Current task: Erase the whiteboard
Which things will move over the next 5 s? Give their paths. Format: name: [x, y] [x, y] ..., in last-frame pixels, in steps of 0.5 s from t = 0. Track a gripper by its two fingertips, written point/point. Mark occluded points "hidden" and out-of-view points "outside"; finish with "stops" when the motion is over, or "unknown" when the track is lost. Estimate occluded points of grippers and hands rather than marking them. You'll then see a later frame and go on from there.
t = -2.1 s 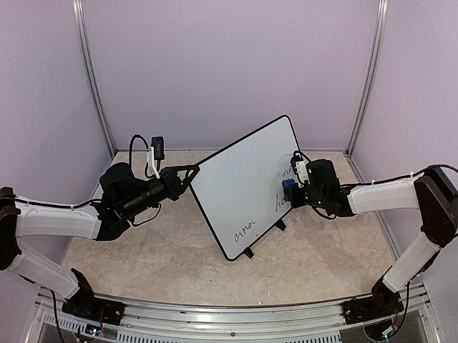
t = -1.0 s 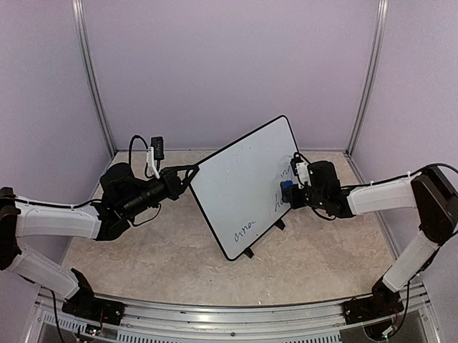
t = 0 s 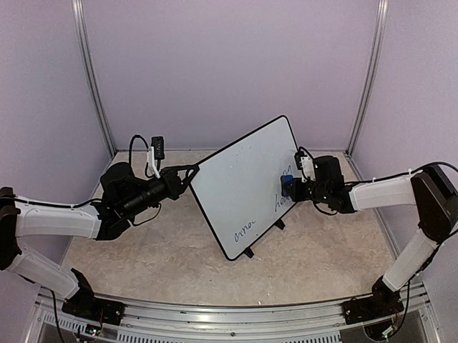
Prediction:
blue eraser: [287, 186] [289, 188] [287, 177] [291, 189] [291, 192] [289, 181] [290, 185] [291, 183] [289, 170] [293, 175] [295, 174]
robot's right gripper: [284, 187]/[289, 186] [285, 183]/[291, 183] [286, 184]/[291, 184] [288, 182]/[293, 182] [286, 184]/[291, 184] [286, 188]/[291, 189] [287, 176]/[292, 177] [289, 189]/[293, 189] [285, 166]/[290, 167] [293, 177]/[298, 179] [292, 177]/[296, 179]

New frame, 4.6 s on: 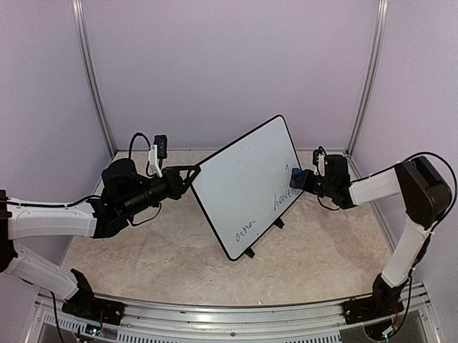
blue eraser: [296, 179] [294, 172] [292, 165] [282, 176] [271, 193] [259, 208] [241, 224] [240, 229] [253, 221] [243, 230] [256, 222]
robot's right gripper: [294, 178]/[298, 180] [287, 174]/[292, 175] [286, 161]/[291, 163] [293, 170]/[297, 172] [273, 186]/[278, 185] [257, 211]/[262, 208] [240, 228]/[245, 224] [235, 233]/[241, 229] [254, 221]/[260, 217] [242, 233]/[247, 228] [258, 223]/[264, 219]

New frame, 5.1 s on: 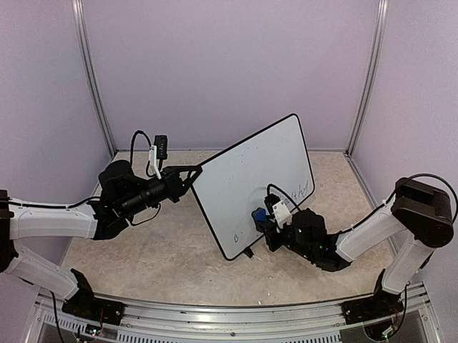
blue eraser: [260, 219] [233, 236] [254, 221] [234, 237] [232, 238] [245, 225] [256, 219] [268, 212] [280, 202] [283, 211] [289, 208]
robot's right gripper: [257, 223]/[263, 219] [231, 241]/[236, 235] [251, 225]/[257, 221] [233, 238]/[238, 233] [229, 244]/[235, 238] [244, 228]/[250, 224] [239, 232]/[245, 228] [265, 215]/[271, 212] [280, 201]/[286, 197] [278, 215]/[284, 213] [286, 208]/[293, 207]

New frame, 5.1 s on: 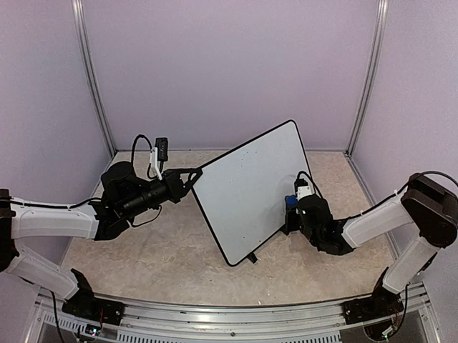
blue eraser: [291, 207] [279, 211] [284, 209] [284, 206] [285, 205] [289, 203] [294, 201] [291, 192] [291, 196] [293, 203] [294, 193]
robot's right gripper: [289, 207]/[295, 206] [275, 213]/[282, 211] [284, 208]/[290, 206] [278, 209]/[285, 207] [282, 205]/[288, 203] [287, 203]/[294, 202] [291, 201]/[297, 200] [288, 195]/[294, 194] [289, 199]/[294, 198] [290, 198]/[295, 197] [292, 195]/[296, 194]

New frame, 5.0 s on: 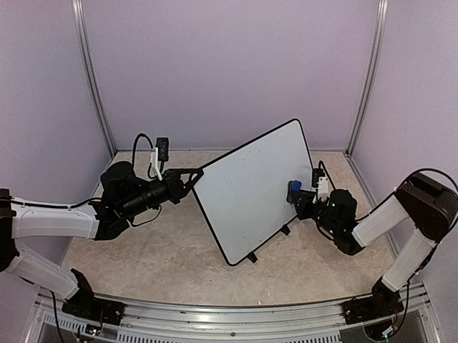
blue eraser: [294, 192] [294, 201] [293, 187] [296, 199] [296, 183] [295, 182] [295, 184] [296, 189] [299, 195] [299, 190] [299, 181]
robot's right gripper: [292, 192]/[296, 192] [291, 201]/[296, 201] [291, 186]/[296, 186] [293, 200]/[298, 200] [295, 188]/[300, 187] [295, 202]/[300, 201] [295, 185]/[300, 185] [295, 201]/[300, 201] [296, 185]/[301, 185] [297, 198]/[302, 197] [297, 183]/[302, 183]

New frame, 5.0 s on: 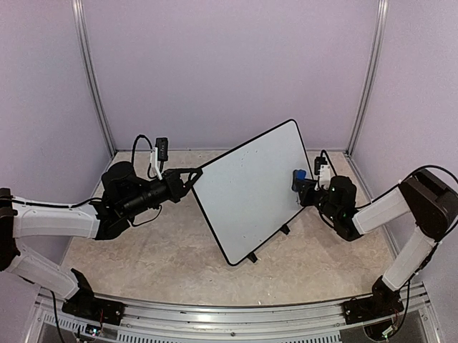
blue eraser: [298, 181] [300, 187] [301, 193] [302, 199] [305, 192] [303, 191] [305, 185] [305, 194] [309, 185] [310, 188] [311, 189]
robot's right gripper: [297, 181]/[302, 181] [301, 196]/[306, 195] [301, 187]/[306, 187] [300, 198]/[305, 198] [303, 191]/[308, 191] [302, 190]/[307, 190] [304, 191]/[308, 192] [303, 184]/[308, 184] [307, 193]/[311, 194] [308, 174]/[313, 175] [310, 197]/[314, 198]

